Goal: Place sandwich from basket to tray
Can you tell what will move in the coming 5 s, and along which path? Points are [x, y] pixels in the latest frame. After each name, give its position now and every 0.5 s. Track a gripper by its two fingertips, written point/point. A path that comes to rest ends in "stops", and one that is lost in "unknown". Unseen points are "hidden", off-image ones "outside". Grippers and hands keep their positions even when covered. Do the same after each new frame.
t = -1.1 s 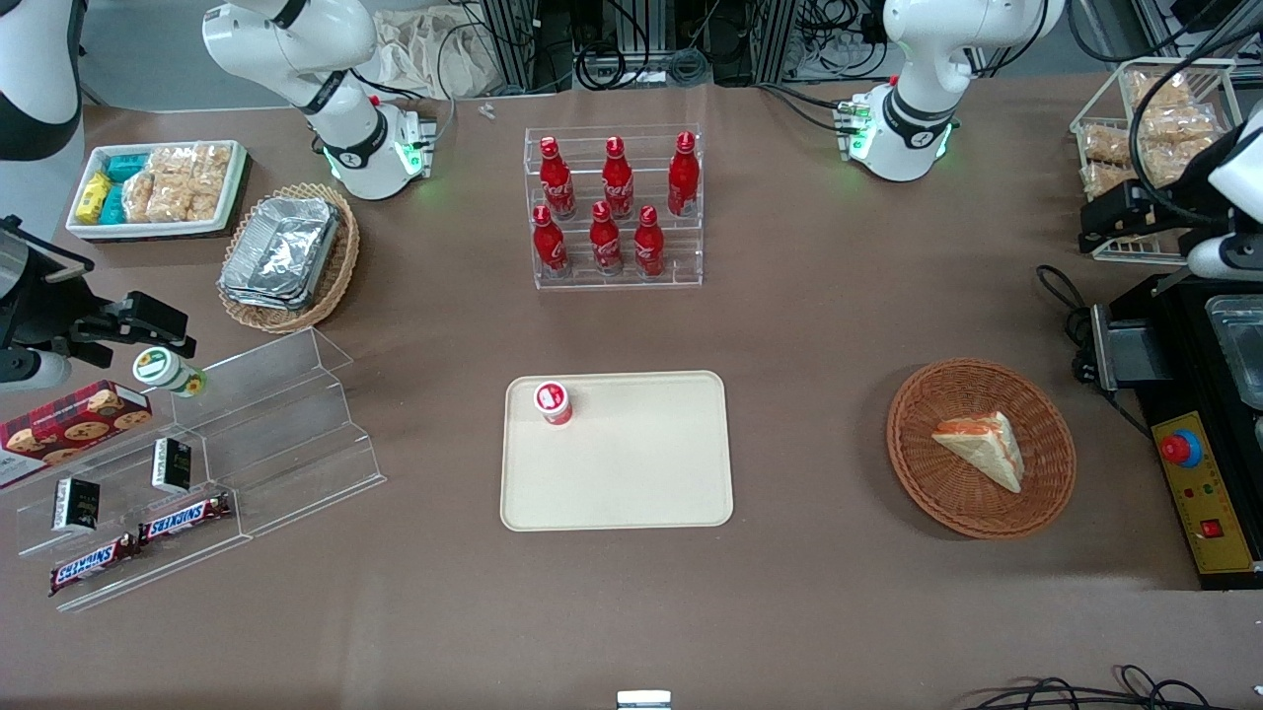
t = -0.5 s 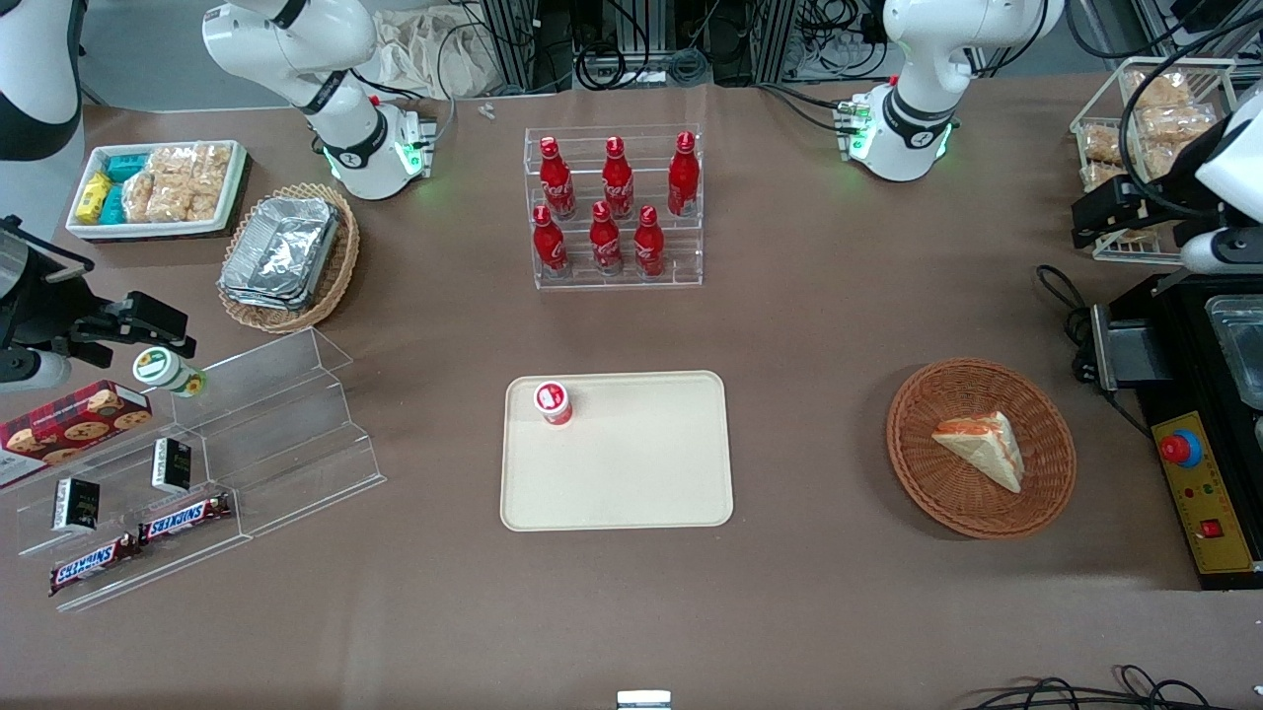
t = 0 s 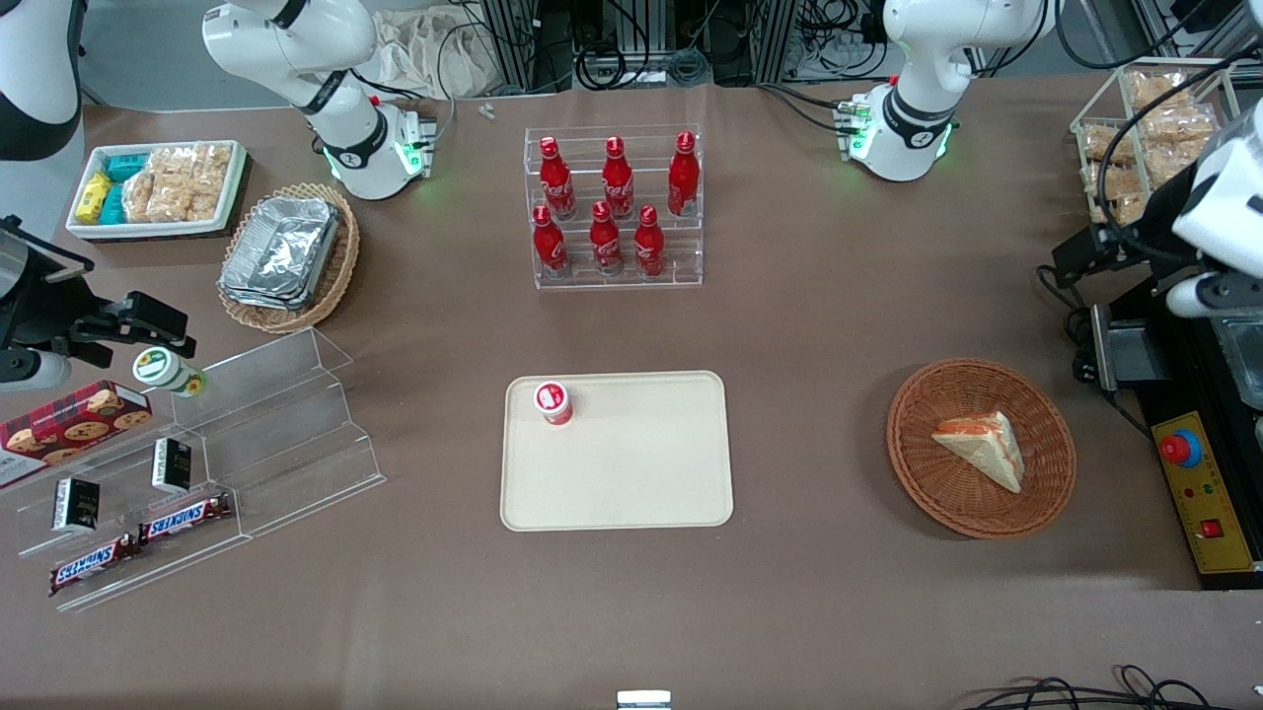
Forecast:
triangular sandwich: [985, 446] [985, 446] [985, 446] [985, 446] [988, 441] [995, 434] [825, 406] [714, 442] [695, 445] stops
gripper: [1056, 288]/[1141, 279] [989, 383]/[1049, 360] [977, 441]/[1019, 406] [968, 460]/[1003, 423] [973, 460]/[990, 440] [983, 429]/[998, 418] [821, 388]/[835, 388] [707, 421]/[719, 422] [692, 425]/[704, 427] [683, 434]/[708, 438] [713, 434]/[778, 429]

